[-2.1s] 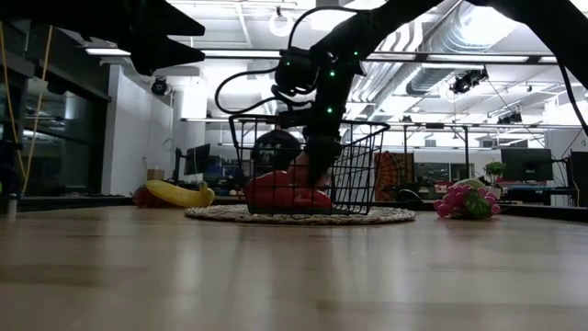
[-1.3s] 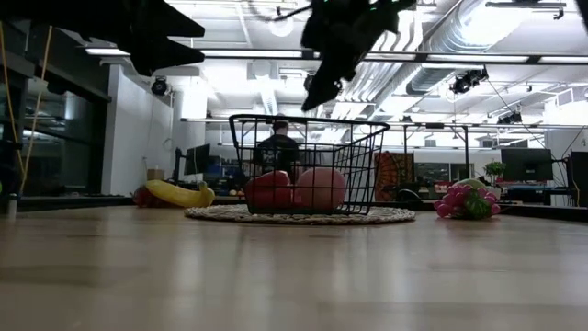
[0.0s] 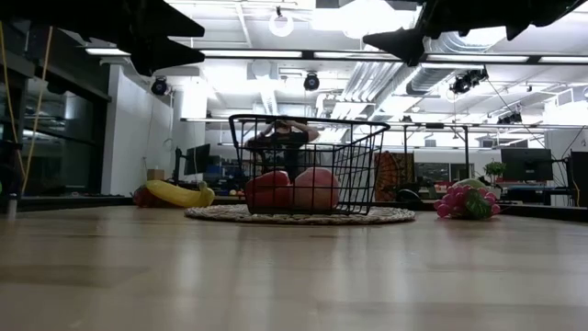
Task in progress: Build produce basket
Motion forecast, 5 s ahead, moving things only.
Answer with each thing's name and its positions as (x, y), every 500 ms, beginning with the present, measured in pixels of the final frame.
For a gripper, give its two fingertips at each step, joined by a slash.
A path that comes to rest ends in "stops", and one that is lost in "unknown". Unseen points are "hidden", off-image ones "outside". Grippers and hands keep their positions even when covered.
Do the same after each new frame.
orange: hidden hidden hidden hidden hidden hidden hidden hidden (487, 162) (321, 31) (370, 13)
robot's left gripper: (205, 58)/(205, 38) (205, 58)/(205, 38) (205, 59)/(205, 38) (204, 59)/(205, 38) (204, 59)/(205, 38) (204, 59)/(205, 38) (204, 59)/(205, 38) (204, 59)/(205, 38) (204, 59)/(205, 38) (204, 59)/(205, 38) (209, 41)/(203, 12)
robot's right gripper: outside/(364, 40) (438, 49)/(436, 108) (586, 130)/outside outside outside outside outside outside (438, 135)/(420, 175) (325, 28)/(316, 55) outside/(355, 23)

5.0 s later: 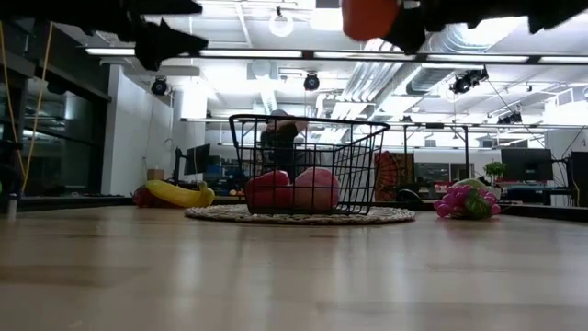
orange: (370, 13) (356, 27) (325, 72) (291, 123) (282, 149) (284, 163) (286, 177) (288, 190) (300, 192) stops
robot's left gripper: (209, 41)/(203, 12) (208, 28)/outside stops
robot's right gripper: outside/(355, 23) outside/(351, 24) (309, 67)/(317, 77) (283, 132)/(284, 141) (279, 150)/(280, 152) (276, 144)/(277, 152) (274, 140)/(273, 150) (274, 145)/(276, 150) (324, 90)/(310, 111) (378, 39)/(368, 69) (384, 23)/(375, 62)

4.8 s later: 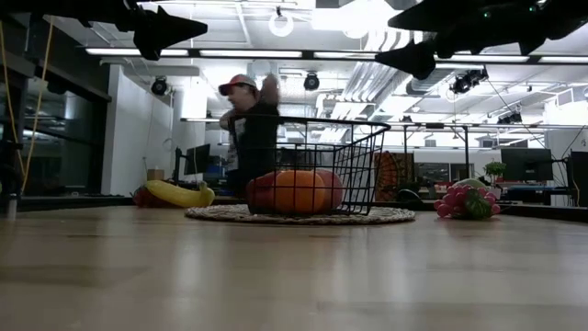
green pear: (469, 194) (469, 194) (469, 194) (470, 194) (474, 193) (477, 193) (475, 177) (460, 155) (405, 101) (391, 47) (391, 40)
robot's right gripper: (387, 24)/(376, 59) (374, 41)/(380, 78) (418, 138)/(454, 139) (440, 176)/(477, 169) (454, 193)/(488, 177) (455, 196)/(488, 182) (458, 195)/(483, 185) (446, 146)/(468, 133) (392, 81)/(406, 96) (406, 26)/(400, 53) (405, 16)/(399, 43)

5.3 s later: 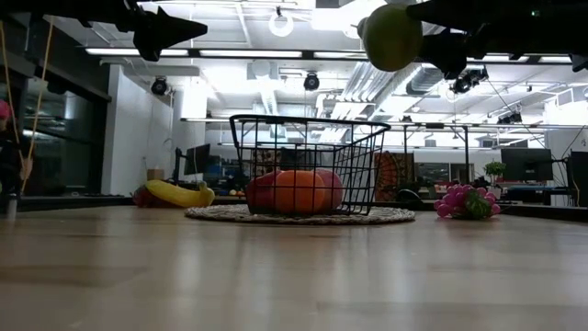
green pear: (391, 38) (354, 56) (318, 113) (306, 154) (307, 159) (306, 160) (310, 175) (312, 186) stops
robot's right gripper: (407, 13)/(399, 40) (373, 18)/(374, 39) (308, 102)/(318, 106) (295, 144)/(308, 144) (299, 142)/(313, 140) (298, 145)/(312, 145) (296, 142)/(314, 141) (313, 48)/(321, 61) (373, 34)/(373, 62) (381, 32)/(382, 62) (381, 29)/(382, 64)

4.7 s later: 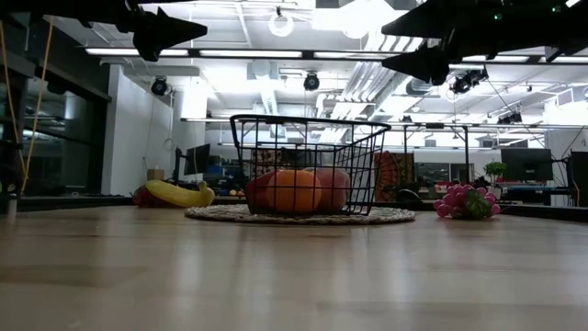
red sweet potato: hidden hidden hidden hidden hidden hidden hidden hidden hidden (305, 93) (307, 34)
robot's right gripper: (381, 31)/(382, 63) (383, 28)/(381, 62) (382, 28)/(381, 62) (383, 58)/(391, 94) outside outside outside outside outside (301, 65)/(287, 107) (293, 5)/(282, 30)

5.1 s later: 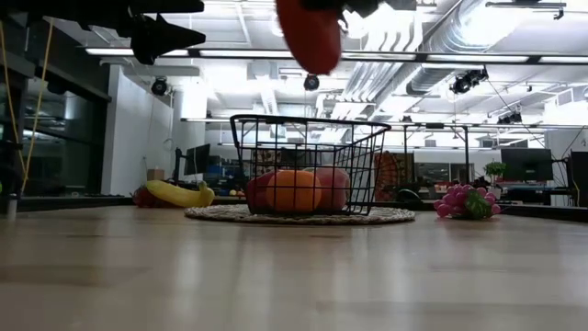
red sweet potato: (308, 22) (364, 12) (362, 18) (361, 25) (360, 43) (360, 44) (362, 31) (366, 20) (366, 27) (362, 47) (354, 52)
robot's left gripper: (206, 38)/(205, 13) (206, 37)/(205, 11) (206, 37)/(205, 11) (206, 33)/(205, 7) (204, 40)/(206, 20) (206, 38)/(205, 13) (207, 35)/(203, 8) (207, 31)/(202, 1) (208, 33)/outside (212, 18)/outside (231, 53)/(231, 25)
robot's right gripper: (305, 7)/(294, 31) outside/(353, 12) outside/(351, 20) (355, 6)/(351, 28) (350, 29)/(351, 46) (351, 35)/(350, 53) (355, 9)/(350, 37) (361, 1)/(352, 28) outside/(356, 25) (350, 32)/(351, 54) (341, 37)/(347, 59)

